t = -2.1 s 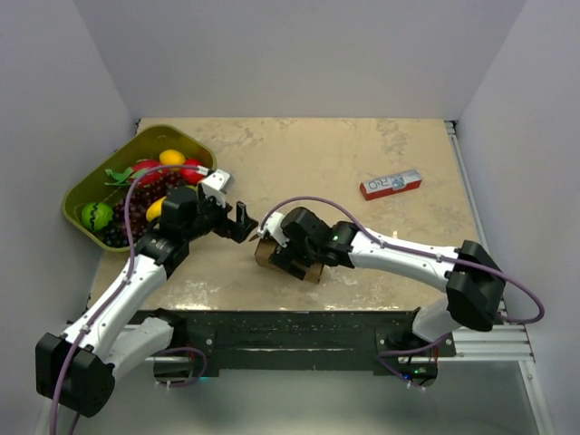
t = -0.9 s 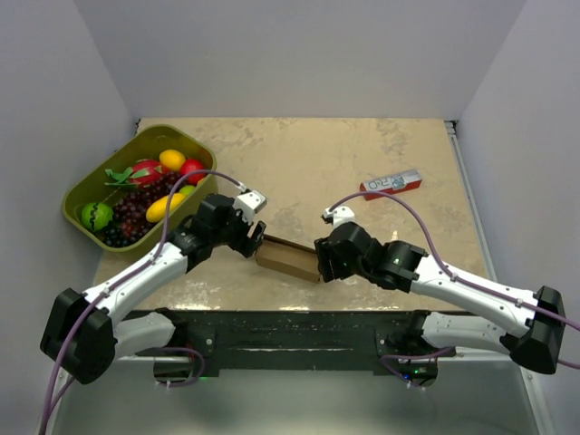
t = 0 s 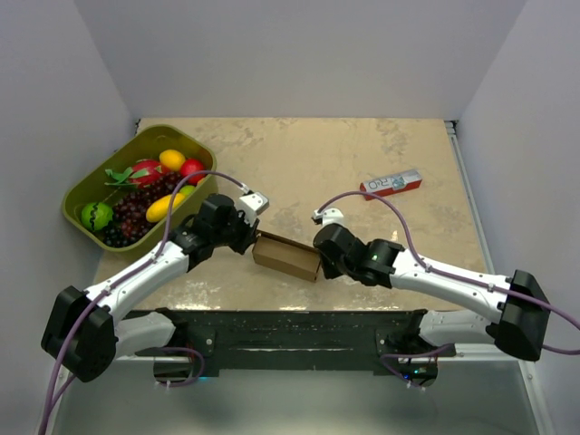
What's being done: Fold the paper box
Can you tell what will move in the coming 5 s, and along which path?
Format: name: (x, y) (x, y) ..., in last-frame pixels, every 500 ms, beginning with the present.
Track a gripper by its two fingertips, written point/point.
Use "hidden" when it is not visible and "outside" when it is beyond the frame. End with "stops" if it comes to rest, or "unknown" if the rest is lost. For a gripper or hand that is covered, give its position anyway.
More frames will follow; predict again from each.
robot's left gripper: (254, 237)/(256, 239) (256, 238)/(257, 239) (257, 239)/(258, 240) (257, 240)/(258, 240) (258, 240)/(258, 240) (261, 242)/(261, 242) (262, 243)/(263, 244) (263, 243)/(264, 244) (263, 245)/(265, 246) stops

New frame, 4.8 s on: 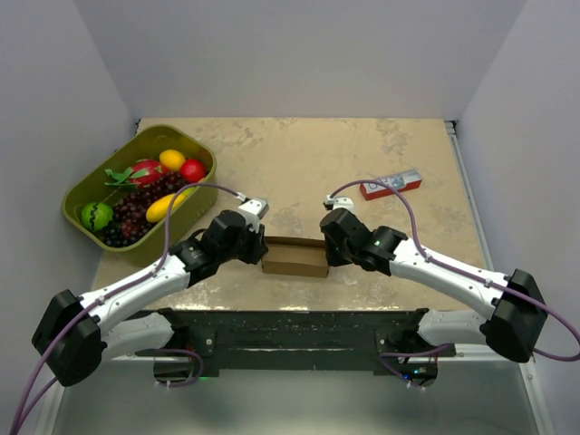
robot's right gripper: (328, 255)/(328, 255) (333, 256)/(333, 256) (333, 257)/(333, 257) (333, 260)/(345, 258) (332, 253)/(340, 251) stops

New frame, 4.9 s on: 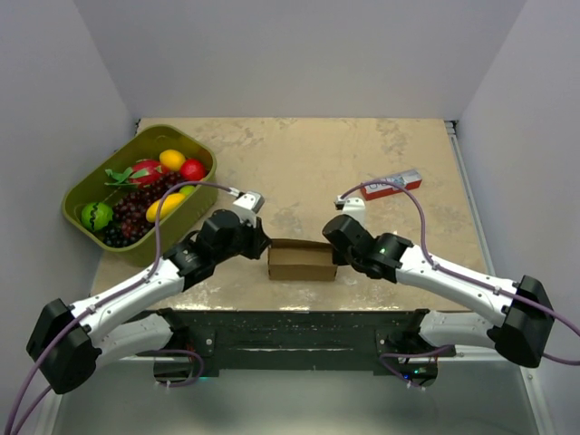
brown cardboard box: (302, 260) (303, 256) (303, 246) (304, 247) (306, 251) stops
robot's left gripper: (270, 240)/(271, 240) (272, 231)/(273, 231) (272, 224)/(273, 225) (275, 226)/(275, 227) (275, 234)/(276, 234) (275, 237)/(276, 237) (275, 238)/(276, 238) (275, 240)/(276, 240) (271, 249)/(274, 251) (269, 240)/(282, 247) (269, 240)/(280, 244)
robot's right gripper: (336, 249)/(336, 249) (337, 245)/(337, 245) (336, 235)/(336, 235) (339, 238)/(339, 238) (340, 240)/(341, 240) (332, 245)/(355, 245) (327, 230)/(352, 231) (326, 237)/(348, 238) (327, 243)/(348, 245) stops

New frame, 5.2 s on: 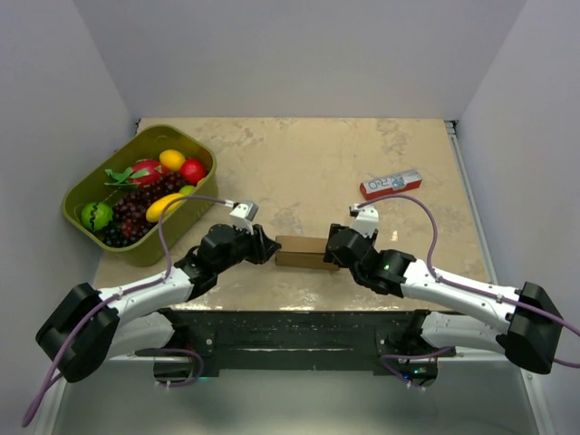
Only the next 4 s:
brown cardboard box: (308, 253) (308, 253) (308, 253) (307, 254) (306, 254) (306, 261) (307, 267) stops
robot's left gripper: (273, 242)/(279, 244) (274, 242)/(278, 244) (273, 243)/(278, 244) (263, 243)/(273, 247) (270, 245)/(274, 246) (271, 256)/(273, 257) (262, 283)/(269, 287) (254, 251)/(273, 258) (213, 198)/(241, 200)
robot's right gripper: (328, 246)/(351, 248) (335, 234)/(354, 236) (340, 252)/(350, 253) (339, 251)/(349, 252) (339, 251)/(349, 252) (338, 254)/(345, 254) (337, 271)/(352, 271) (332, 253)/(360, 254) (376, 205)/(404, 213)

